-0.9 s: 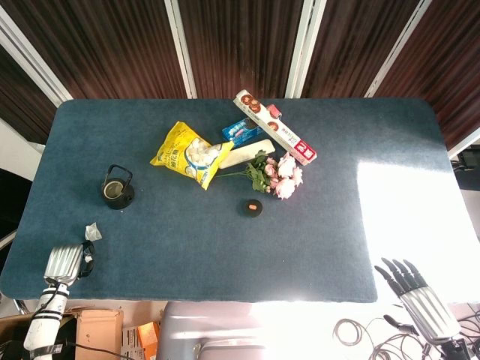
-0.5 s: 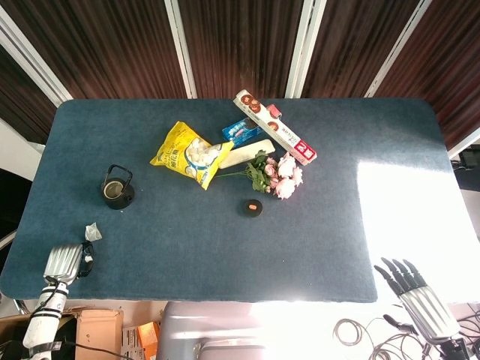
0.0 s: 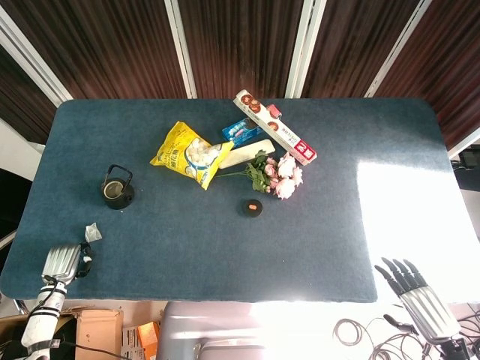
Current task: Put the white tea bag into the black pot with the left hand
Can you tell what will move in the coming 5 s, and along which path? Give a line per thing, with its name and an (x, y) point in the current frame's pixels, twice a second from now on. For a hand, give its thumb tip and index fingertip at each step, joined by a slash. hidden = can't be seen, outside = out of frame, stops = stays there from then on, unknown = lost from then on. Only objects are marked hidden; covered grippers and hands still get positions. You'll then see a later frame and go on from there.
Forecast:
white tea bag: (93, 232) (93, 232) (97, 230) (119, 216) (105, 202) (112, 185) (113, 187) (112, 190) stops
left robot hand: (90, 259)/(91, 255) (90, 259)/(90, 257) (91, 244)/(91, 242) (89, 201)/(89, 199) (90, 174)/(90, 172) (94, 162)/(94, 161) (100, 175)/(100, 173) (110, 203)/(110, 200) (118, 228)/(118, 202) (111, 219)/(117, 188) (105, 209)/(113, 189)
right robot hand: (384, 316)/(374, 265) (385, 316)/(375, 265) (386, 316)/(376, 265) (386, 315)/(377, 265) (388, 313)/(381, 264) stops

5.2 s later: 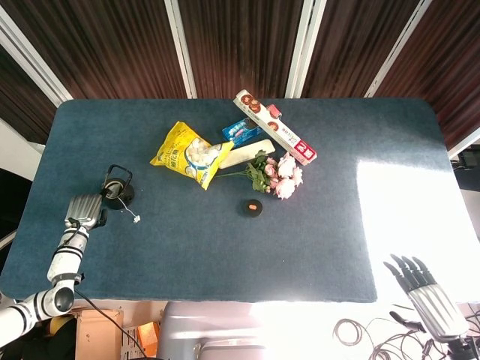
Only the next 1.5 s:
left robot hand: (105, 210)/(112, 191) (106, 211)/(111, 193) (102, 223)/(104, 194) (89, 286)/(84, 236)

